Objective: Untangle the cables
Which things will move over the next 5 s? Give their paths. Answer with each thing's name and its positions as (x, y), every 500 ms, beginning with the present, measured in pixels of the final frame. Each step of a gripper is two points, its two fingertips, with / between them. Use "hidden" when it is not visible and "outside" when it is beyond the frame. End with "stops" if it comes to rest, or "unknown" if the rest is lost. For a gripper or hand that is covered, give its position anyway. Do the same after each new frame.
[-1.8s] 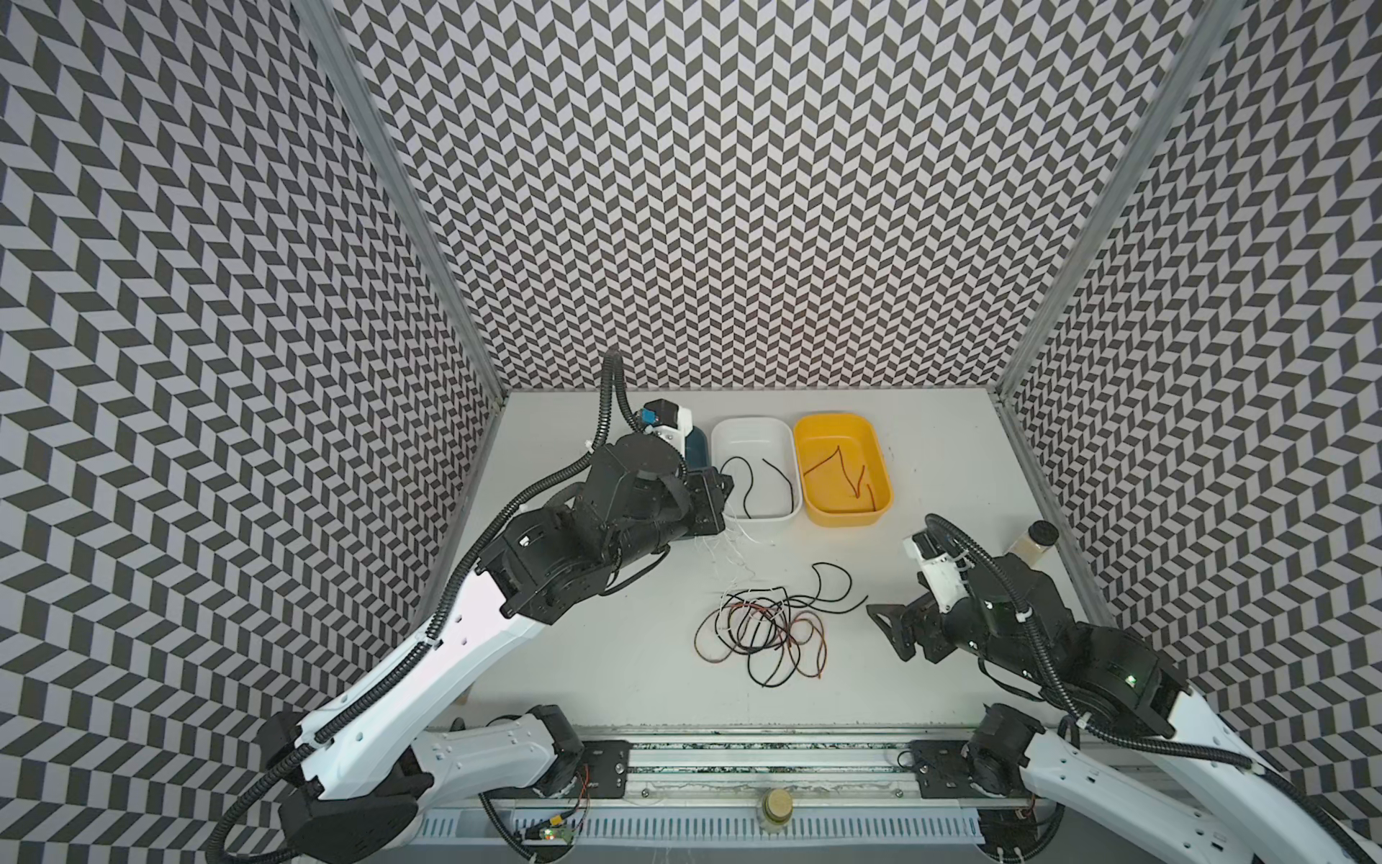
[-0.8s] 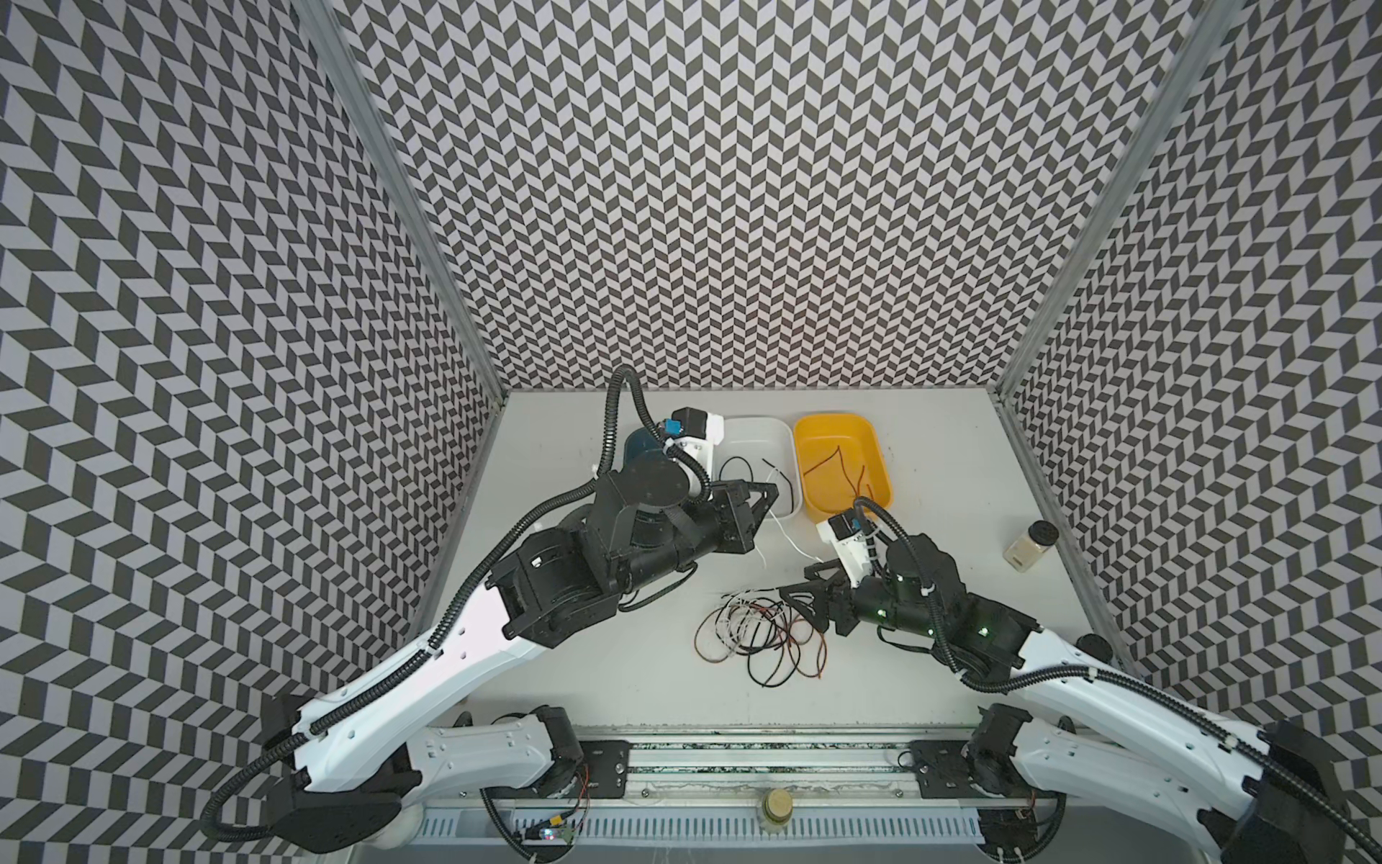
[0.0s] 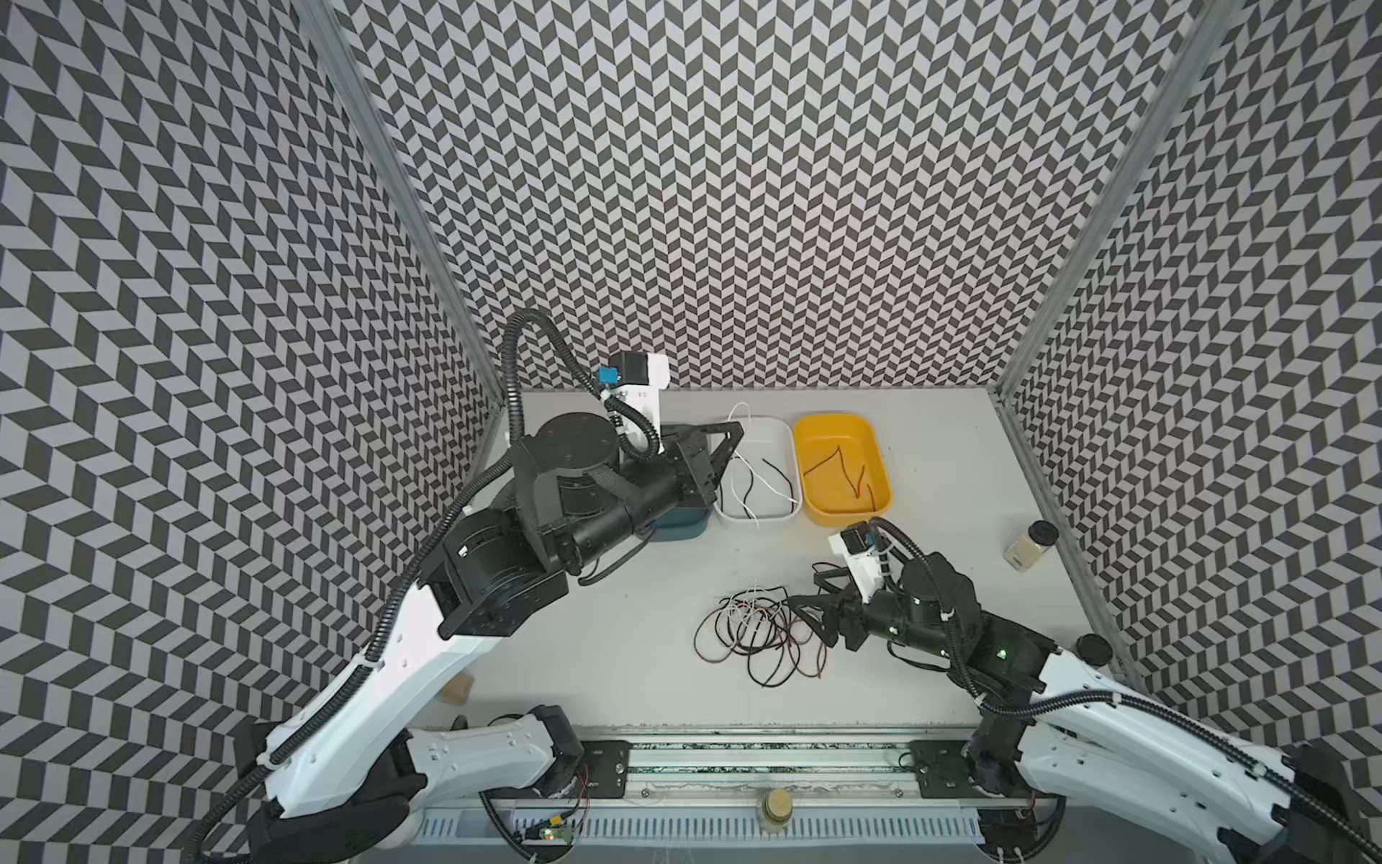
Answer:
white cable: (756, 473) (765, 475) (772, 472) (757, 467) (754, 468) (767, 474) (774, 477) (734, 454) (695, 441) (684, 455) (678, 469)
white cable: (762, 600) (762, 600) (762, 600) (762, 600) (762, 600) (762, 600) (762, 600) (766, 599) (778, 592) (798, 577) (812, 572)
left gripper: (741, 426)/(743, 432) (752, 422)/(754, 429) (761, 418)/(763, 425) (746, 415)/(748, 422) (742, 418)/(744, 425) (756, 426)/(758, 432) (765, 431)/(767, 437) (711, 398)/(713, 404) (664, 377)/(666, 383) (662, 400)/(662, 407) (662, 434)/(662, 441)
right gripper: (788, 603)/(814, 575) (765, 613)/(795, 587) (752, 610)/(779, 593) (763, 597)/(777, 587) (755, 600)/(777, 584) (740, 600)/(764, 583) (735, 586)/(752, 577) (756, 581)/(766, 576) (785, 572)/(791, 568) (811, 554)/(815, 549) (826, 551)/(830, 546)

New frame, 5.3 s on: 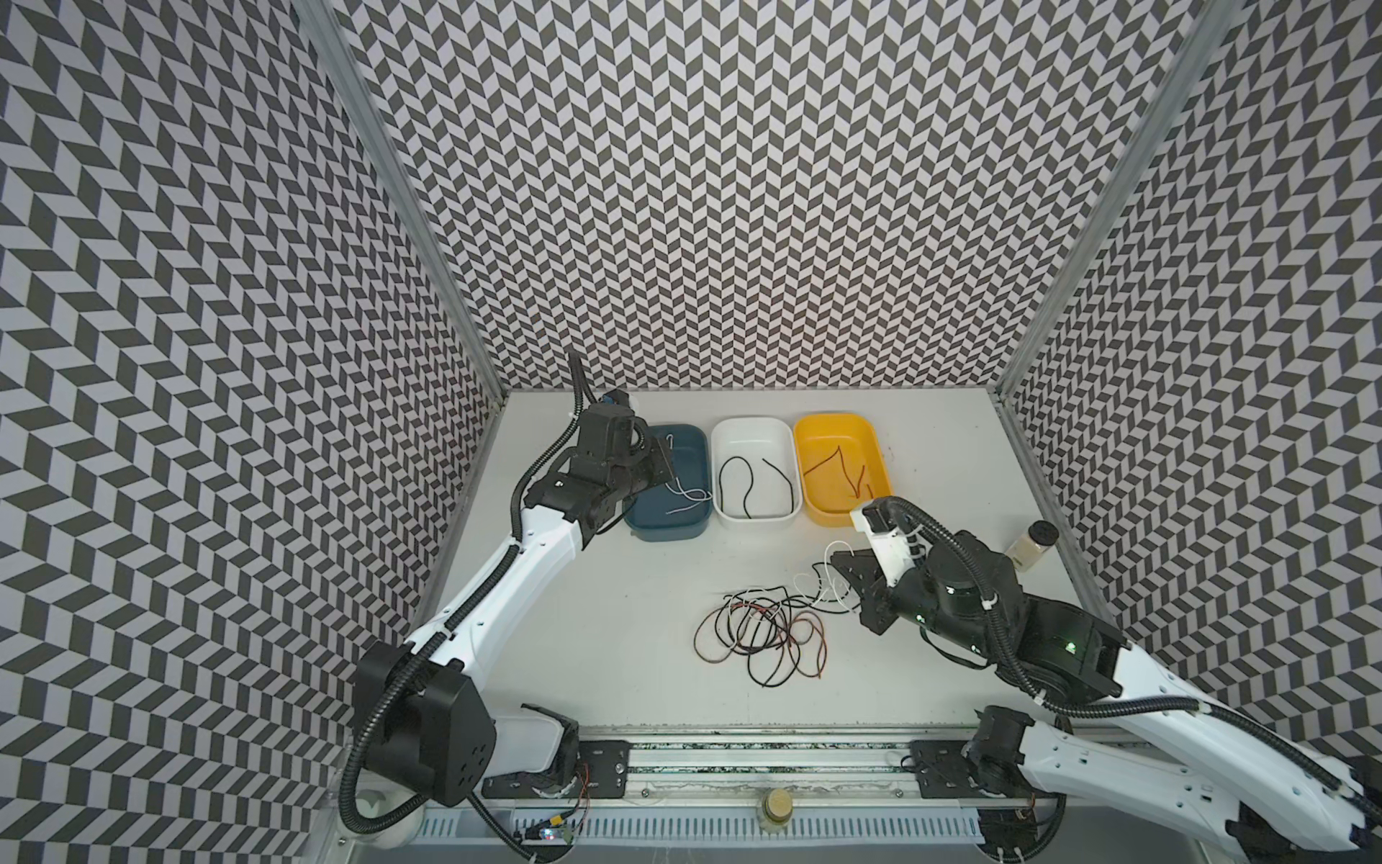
white cable: (816, 577) (817, 579) (818, 582) (817, 579) (813, 575) (808, 575) (802, 578) (799, 579) (793, 575) (768, 575) (738, 571)
left gripper: (667, 456)/(667, 462) (674, 451)/(677, 467) (681, 447)/(686, 472) (709, 483)/(713, 508) (761, 561)/(759, 581) (789, 602)/(784, 618) (790, 599)/(788, 611) (777, 596)/(777, 603) (732, 598)/(732, 605) (679, 587)/(679, 594) (640, 569)/(640, 575)
right gripper: (831, 559)/(836, 555) (831, 563)/(836, 559) (831, 566)/(836, 562) (829, 563)/(833, 559) (826, 557)/(828, 553) (821, 557)/(823, 553) (815, 563)/(817, 559) (814, 566)/(816, 561) (844, 560)/(846, 556) (871, 561)/(875, 557) (889, 573)/(894, 567)

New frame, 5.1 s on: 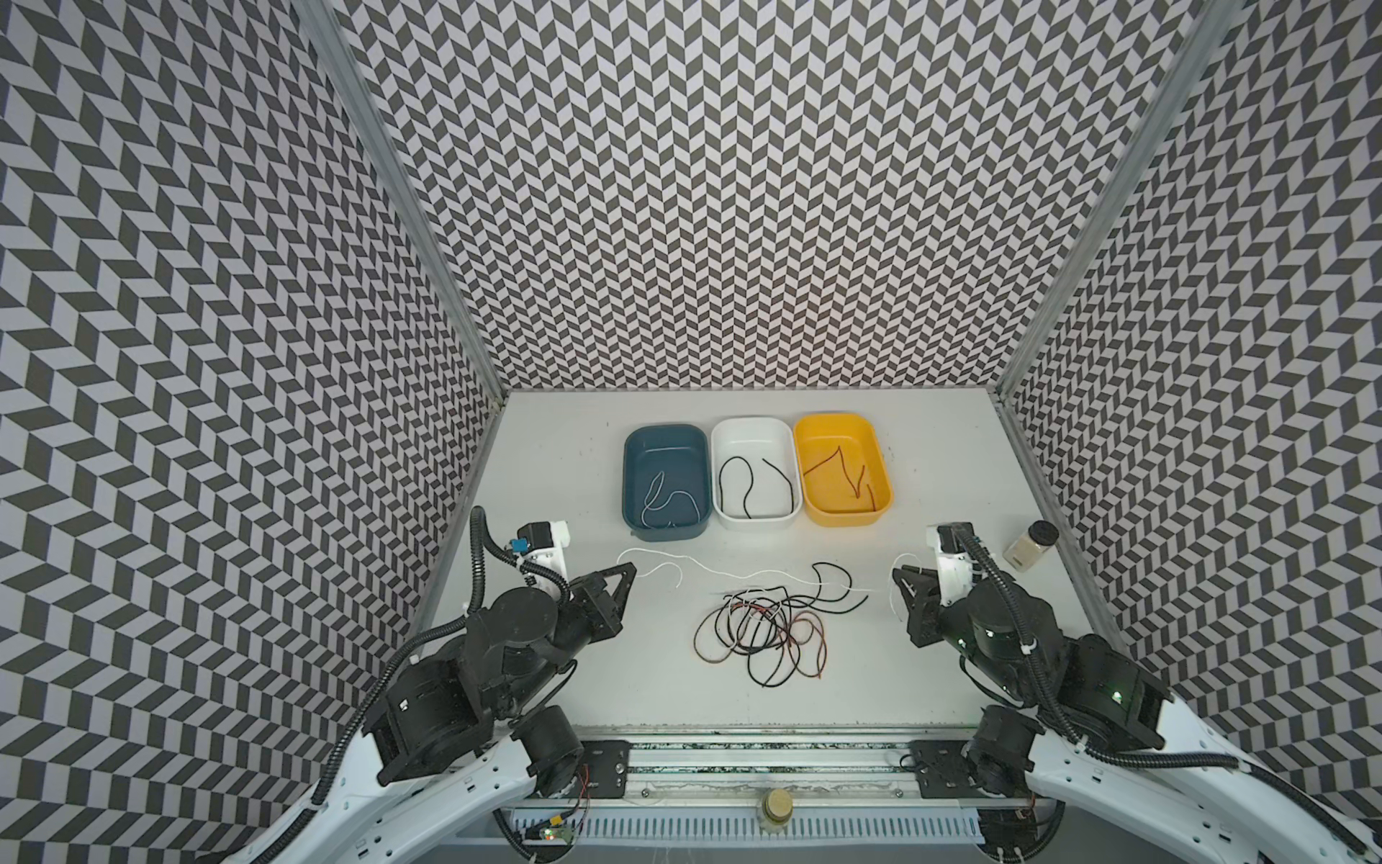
white cable: (734, 570) (659, 524) (654, 477) (652, 480) (656, 497) (652, 469) (682, 456) (661, 473) (667, 489) stops
left gripper: (635, 566)/(635, 572) (636, 509)/(637, 516) (618, 438)/(620, 445) (646, 441)/(646, 447) (661, 460)/(661, 467) (661, 395)/(663, 402) (669, 402)/(669, 408) (654, 400)/(654, 406) (664, 454)/(664, 461) (661, 474)/(661, 481) (659, 445)/(655, 464)
right gripper: (892, 575)/(896, 568) (876, 589)/(911, 575) (868, 605)/(909, 583) (881, 616)/(922, 583) (898, 618)/(939, 583) stops

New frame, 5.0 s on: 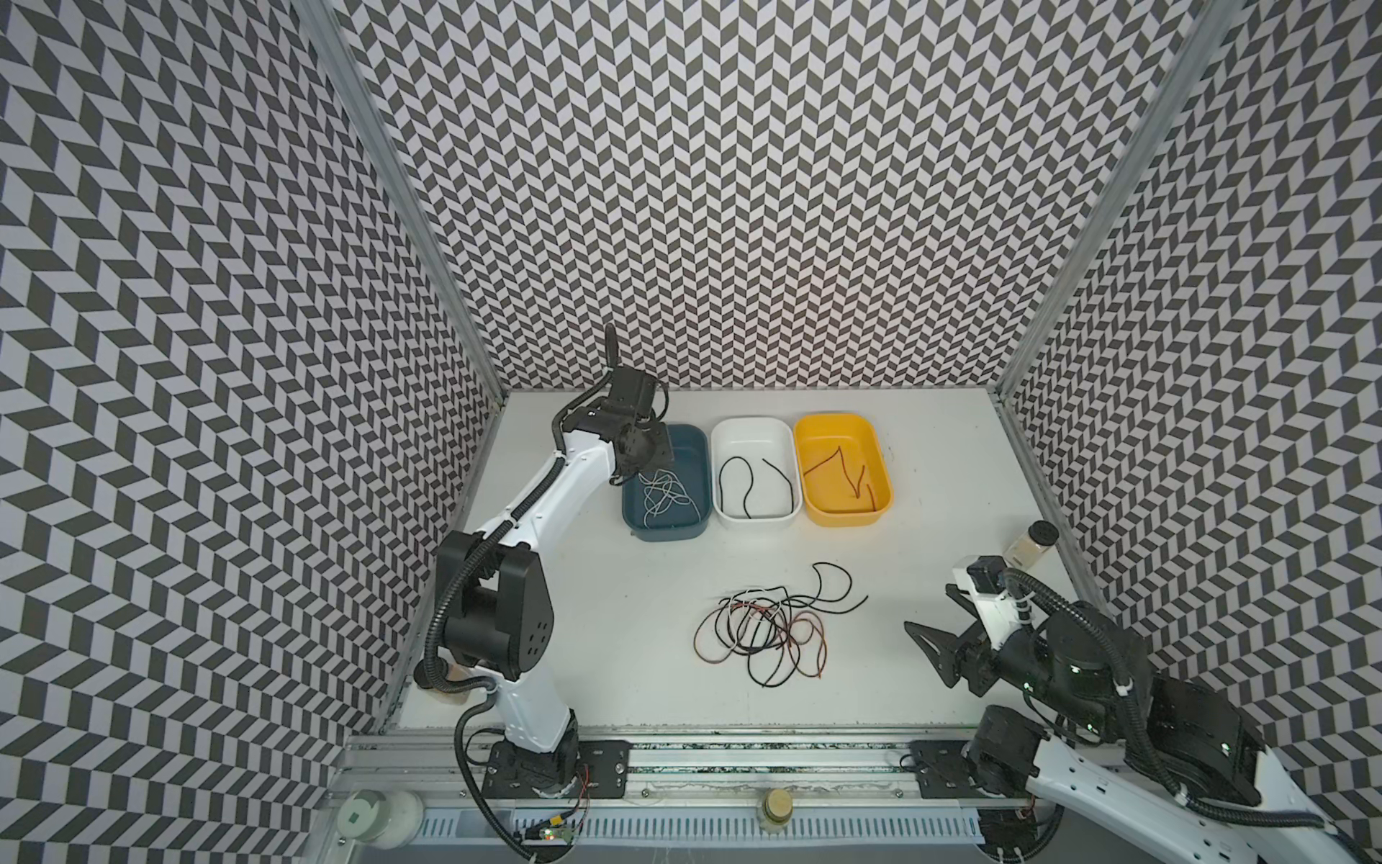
black cable: (760, 620) (760, 620) (760, 620) (760, 620) (760, 620) (760, 618) (761, 612) (766, 596) (782, 551) (808, 496) (805, 462)
left gripper: (659, 443)/(654, 462) (649, 458)/(651, 489) (634, 543)/(638, 581) (626, 556)/(635, 599) stops
right gripper: (905, 624)/(946, 585) (893, 622)/(932, 590) (836, 620)/(866, 604) (791, 619)/(810, 607) (783, 614)/(794, 607) (785, 606)/(791, 602) (791, 588)/(796, 584) (798, 556)/(802, 551) (818, 489)/(822, 485) (858, 437)/(861, 431) (862, 415)/(864, 408)

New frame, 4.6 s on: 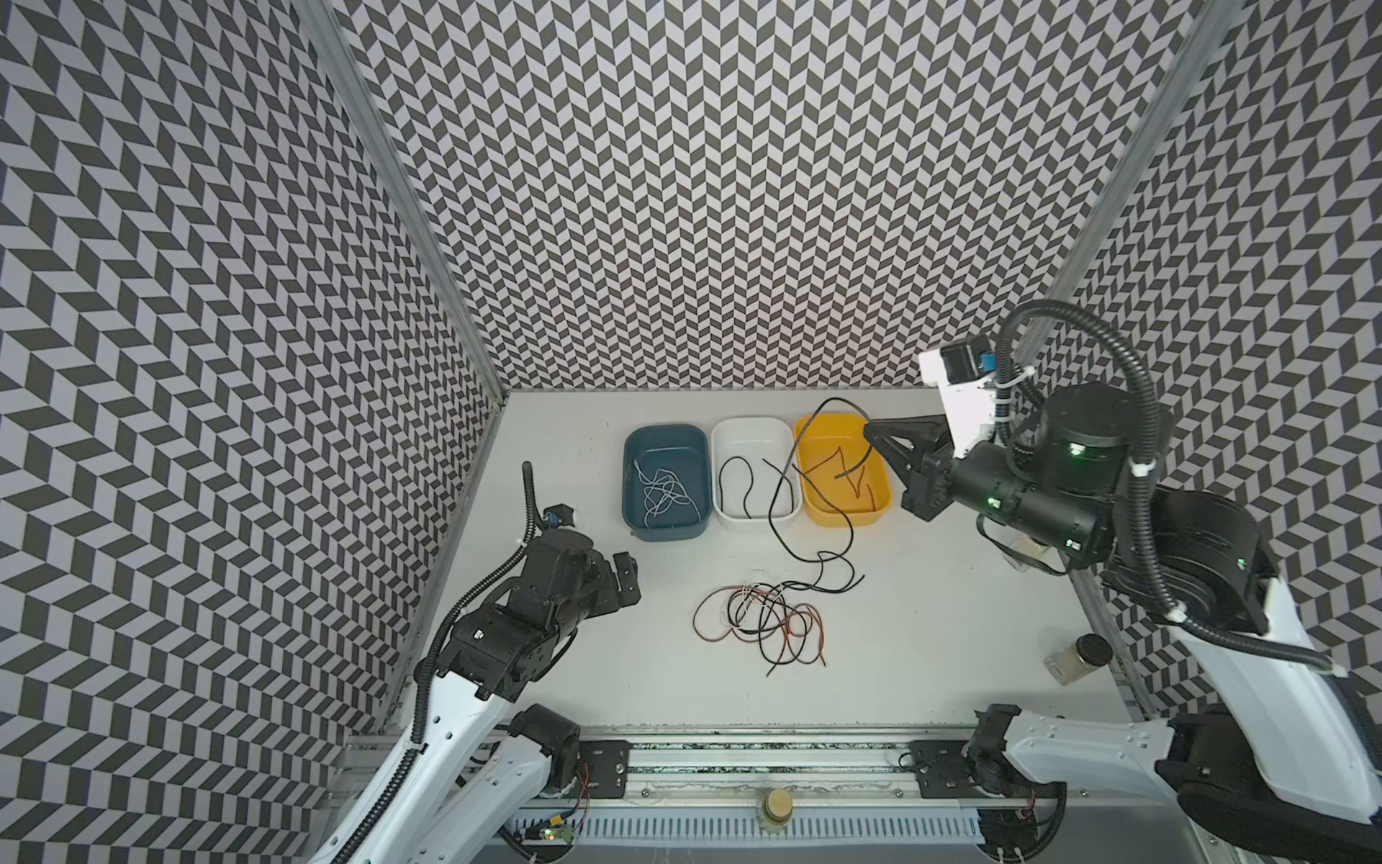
black cable: (812, 488) (803, 458) (785, 460) (765, 460) (759, 465) (752, 476) stops
right gripper: (864, 430)/(866, 423) (862, 413)/(864, 406) (834, 409)/(837, 403) (801, 410)/(804, 406) (779, 428)/(783, 423) (757, 454)/(761, 450) (748, 481)/(754, 476) (751, 484)/(764, 494) (783, 475)/(796, 502) (804, 526)/(817, 557) (808, 562)/(819, 590)

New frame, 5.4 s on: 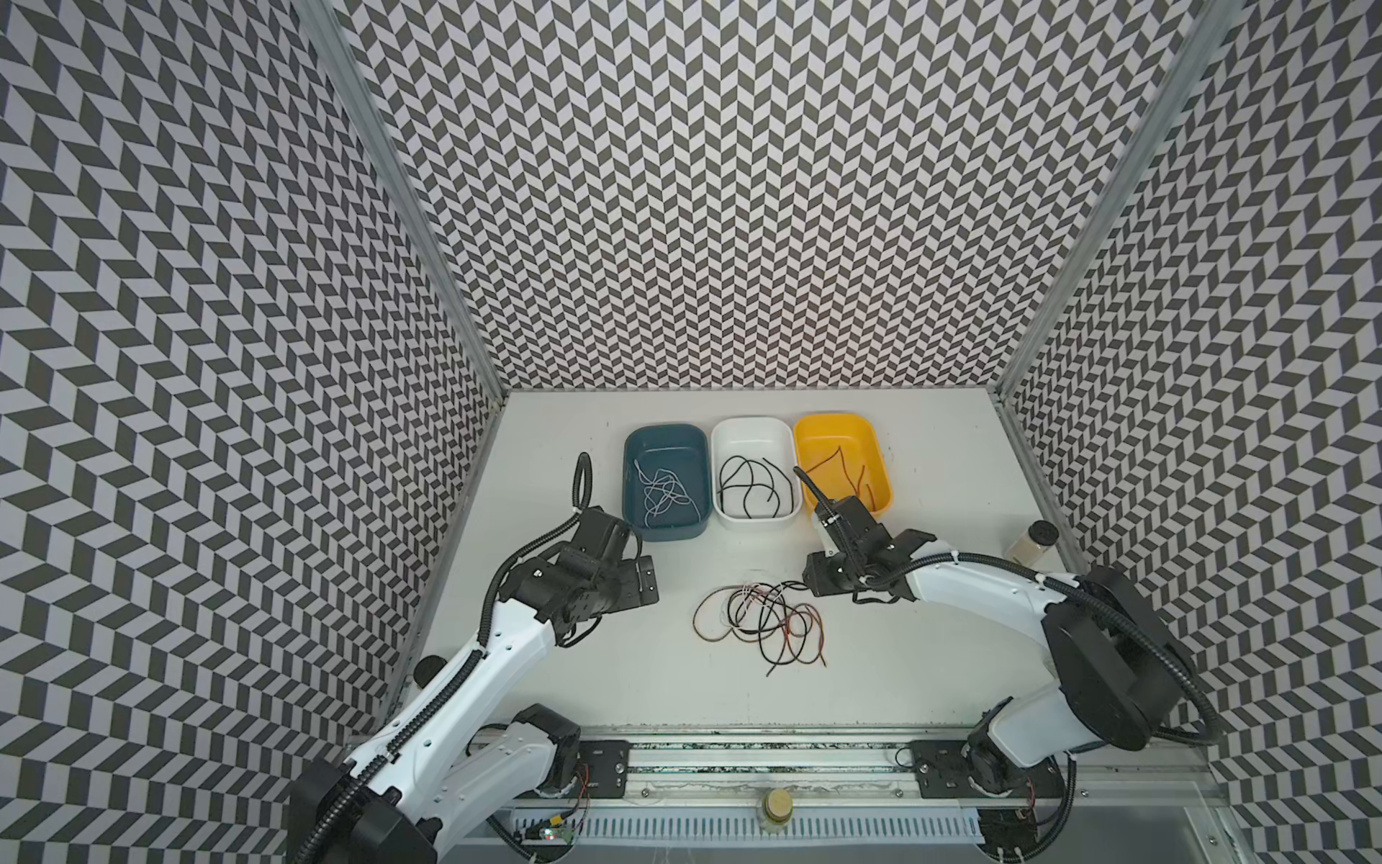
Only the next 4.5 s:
black cable: (792, 605) (792, 603) (792, 592) (792, 575) (792, 558) (792, 539) (796, 521) (801, 503) (792, 533) (784, 555)
right gripper: (805, 568)/(816, 592) (808, 577)/(812, 581) (818, 544)/(823, 540) (821, 509)/(824, 504) (824, 474)/(826, 468) (825, 439)/(827, 433) (847, 417)/(849, 409) (875, 397)/(877, 389) (837, 445)/(839, 437) (797, 471)/(799, 464)

